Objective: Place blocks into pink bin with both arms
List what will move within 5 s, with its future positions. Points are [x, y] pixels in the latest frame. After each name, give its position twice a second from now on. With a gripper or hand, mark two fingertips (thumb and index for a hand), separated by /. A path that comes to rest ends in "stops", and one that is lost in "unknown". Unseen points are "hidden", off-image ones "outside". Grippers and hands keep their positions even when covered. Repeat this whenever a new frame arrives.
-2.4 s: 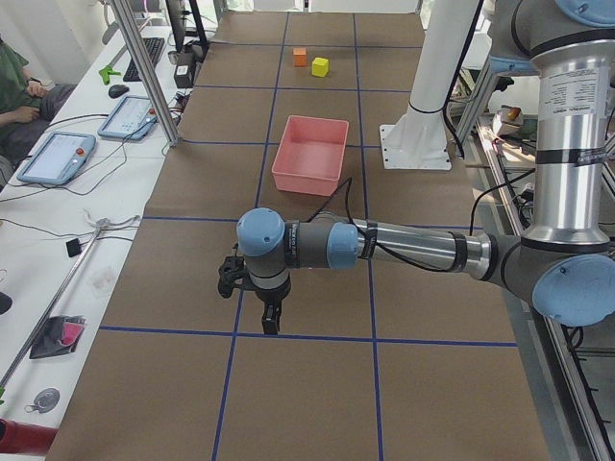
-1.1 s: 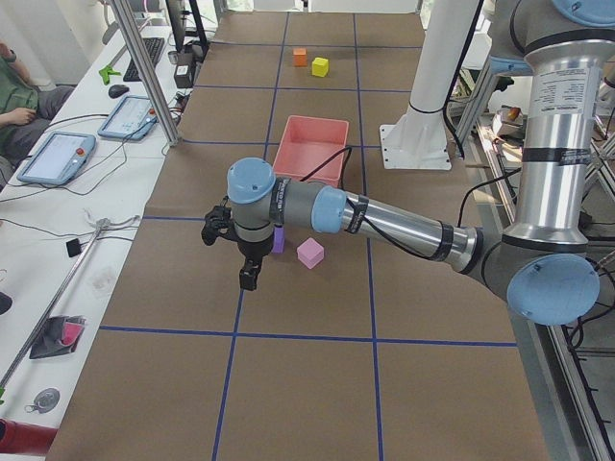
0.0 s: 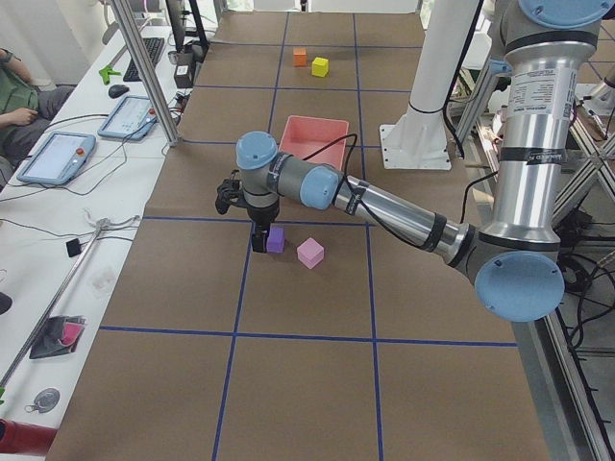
pink block: [310, 253] [310, 253] [310, 253] [310, 253] [310, 253] [310, 253] [310, 253] [310, 253] [310, 253] [308, 243] [302, 220]
hand on the left: [35, 111]/[37, 118] [30, 107]/[32, 114] [25, 103]/[27, 109] [28, 105]/[29, 112] [32, 108]/[34, 115] stops
robot's left gripper: [263, 252]/[271, 224] [279, 239]/[292, 217] [294, 235]/[309, 216] [301, 240]/[317, 223] [305, 250]/[320, 233] [305, 255]/[320, 238] [305, 259]/[320, 242] [303, 260]/[319, 243] [304, 258]/[316, 245] [307, 250]/[316, 239] [308, 232]/[317, 221]
robot's right gripper: [303, 9]/[302, 3] [303, 10]/[302, 3] [302, 14]/[302, 8] [301, 22]/[302, 16] [301, 25]/[303, 19] stops

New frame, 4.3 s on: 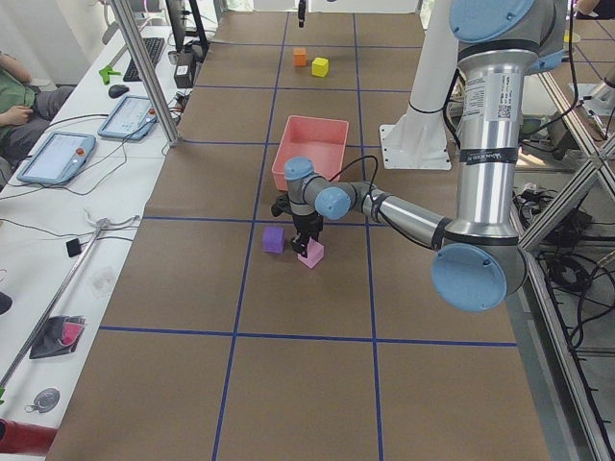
pink block: [310, 253] [305, 229] [299, 205] [294, 177] [292, 138] [293, 124] [295, 122] [296, 123] [301, 119] [307, 115] [310, 117]
robot's left gripper: [305, 255]/[315, 244] [309, 239]/[318, 229] [303, 218]/[310, 207] [289, 178]/[293, 166] [287, 138]/[289, 127] [293, 125]/[295, 114] [294, 126]/[296, 115] [295, 126]/[297, 115] [295, 125]/[297, 115] [304, 120]/[305, 110] [313, 117]/[314, 108]
robot's right gripper: [301, 25]/[303, 19] [301, 25]/[302, 20] [299, 41]/[301, 33] [302, 53]/[307, 44] [309, 58]/[314, 49] [312, 62]/[317, 52] [315, 63]/[320, 53] [318, 67]/[323, 57] [319, 68]/[323, 58] [316, 64]/[319, 58] [310, 55]/[313, 50]

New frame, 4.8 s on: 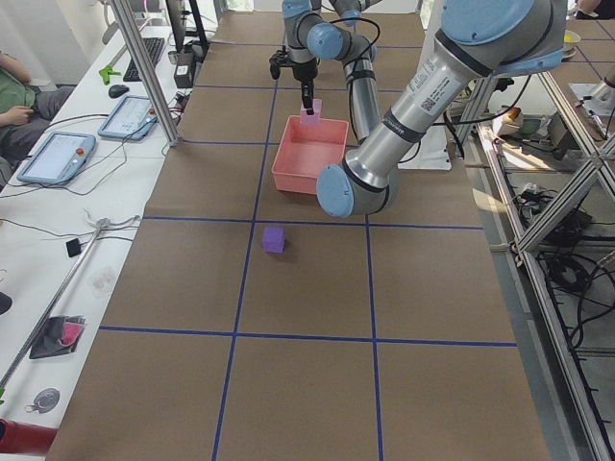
pink block: [310, 112] [308, 128] [305, 144] [298, 149] hidden hidden hidden hidden [296, 150] stops
yellow block: hidden hidden [300, 47] [294, 50] [300, 69] [310, 92] [319, 114] [324, 128] [327, 139] stops
robot's left gripper: [311, 115]/[312, 106] [315, 128]/[315, 119] [314, 134]/[315, 121] [304, 129]/[308, 115] [283, 148]/[290, 134] [275, 181]/[282, 163] [271, 205]/[276, 185] [266, 220]/[271, 200] [265, 227]/[271, 207] [267, 242]/[273, 221] [268, 245]/[274, 224]
robot's right gripper: [311, 57]/[315, 52] [305, 50]/[309, 46] [299, 45]/[302, 42] [293, 50]/[296, 47] [299, 67]/[304, 64] [309, 90]/[314, 85] [318, 114]/[323, 108] [325, 130]/[329, 123] [327, 139]/[330, 132] stops

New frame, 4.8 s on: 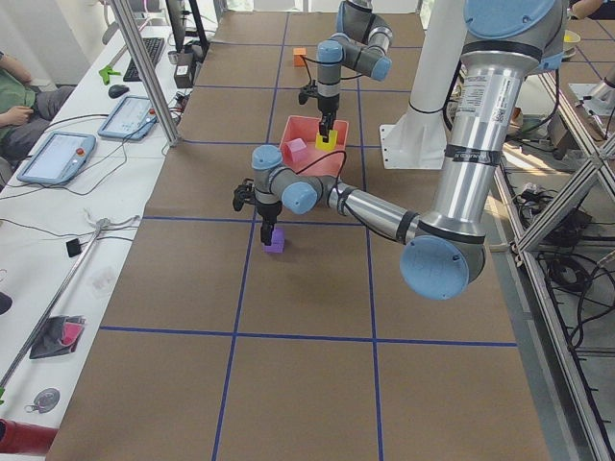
purple block: [274, 239] [274, 239] [274, 239] [274, 239] [274, 239] [274, 239] [273, 208] [273, 172] [279, 150] [293, 142] [306, 134]
yellow block: [326, 140] [325, 145] [323, 151] [323, 155] [324, 159] stops
green-handled reacher tool: [123, 50] [123, 50] [123, 50] [123, 50] [123, 50] [123, 50] [93, 44] [59, 38] [37, 37] [29, 41] [21, 46]
hand on the left: [32, 109]/[33, 115] [32, 109]/[33, 115] [32, 109]/[33, 115] [47, 102]/[49, 107] [72, 88]/[77, 93] [98, 74]/[105, 78] [87, 72]/[93, 76] [72, 71]/[78, 75] [56, 66]/[62, 71] [40, 55]/[47, 61] [25, 45]/[31, 52]
hand on the right: outside outside outside outside outside outside outside outside [41, 28]/[47, 33] [47, 50]/[55, 55] [54, 73]/[64, 77]
robot's left gripper: [268, 245]/[274, 224] [269, 244]/[274, 224] [270, 245]/[274, 225] [269, 246]/[274, 226] [269, 250]/[273, 229] [270, 243]/[273, 229] [272, 225]/[274, 211] [267, 179]/[268, 167] [272, 150]/[272, 138] [291, 139]/[290, 128] [307, 139]/[306, 129]
robot's right gripper: [325, 141]/[329, 133] [324, 142]/[328, 134] [323, 143]/[327, 135] [320, 143]/[327, 131] [314, 137]/[322, 126] [309, 129]/[318, 118] [302, 110]/[312, 99] [284, 74]/[290, 60] [281, 50]/[280, 37] [286, 47]/[283, 35] [296, 46]/[292, 35]

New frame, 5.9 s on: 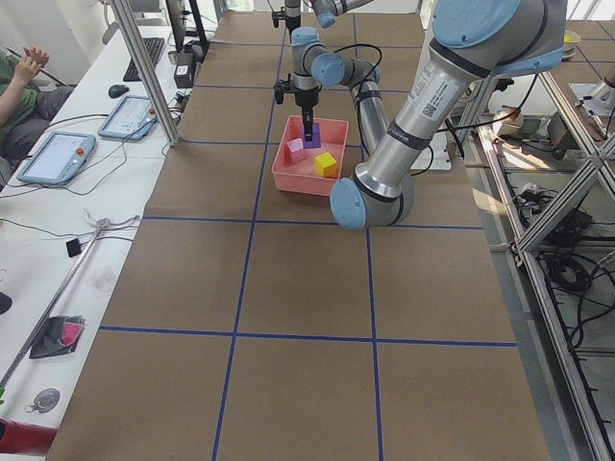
purple block: [311, 135] [312, 136] [313, 137] [313, 138] [307, 151] [301, 165] [299, 170] stops
orange block: hidden hidden hidden hidden hidden [299, 57] [293, 54] [283, 50] hidden hidden hidden
hand on the left: [33, 61]/[39, 65] [36, 67]/[42, 72] [39, 73]/[45, 79] [42, 79]/[48, 85] [42, 79]/[48, 86] [42, 80]/[48, 86] [36, 75]/[42, 82] [27, 68]/[34, 75] [22, 69]/[27, 75] [17, 69]/[22, 76] [15, 70]/[20, 76]
hand on the right: [35, 51]/[27, 48] [31, 55]/[24, 54] [27, 59]/[21, 60] [24, 63]/[18, 65] [24, 63]/[18, 66] [23, 63]/[18, 67] [25, 64]/[21, 67] [29, 65]/[24, 67] [26, 65]/[21, 67] stops
robot's left gripper: [308, 142]/[308, 132] [308, 142]/[308, 133] [308, 142]/[308, 133] [310, 144]/[310, 134] [315, 144]/[315, 135] [315, 143]/[315, 129] [315, 142]/[315, 128] [306, 146]/[308, 131] [292, 168]/[298, 153] [279, 193]/[289, 176] [276, 210]/[288, 192]
robot's right gripper: [295, 51]/[292, 41] [297, 55]/[294, 45] [299, 57]/[296, 47] [300, 57]/[298, 47] [300, 57]/[298, 48] [299, 57]/[297, 51] [290, 49]/[290, 43] [282, 49]/[283, 44] [290, 69]/[291, 63] [306, 101]/[307, 93] [318, 116]/[319, 109]

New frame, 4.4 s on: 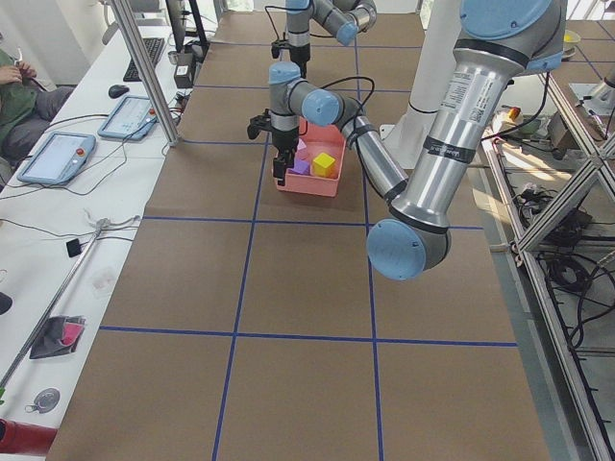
robot's left gripper: [280, 189]/[290, 173] [276, 210]/[288, 191] [276, 212]/[287, 194] [275, 212]/[287, 193] [271, 217]/[283, 198] [248, 248]/[262, 225] [241, 292]/[258, 263] [245, 336]/[260, 303] [277, 344]/[286, 309] [273, 353]/[281, 318] [262, 353]/[270, 318]
robot's right gripper: [304, 97]/[305, 90] [317, 115]/[318, 107] [321, 120]/[322, 112] [319, 121]/[323, 109] [308, 107]/[312, 97] [286, 60]/[287, 49] [277, 21]/[278, 12] [286, 15]/[288, 6] [296, 9]/[296, 1] [303, 9]/[303, 1] [307, 10]/[307, 2]

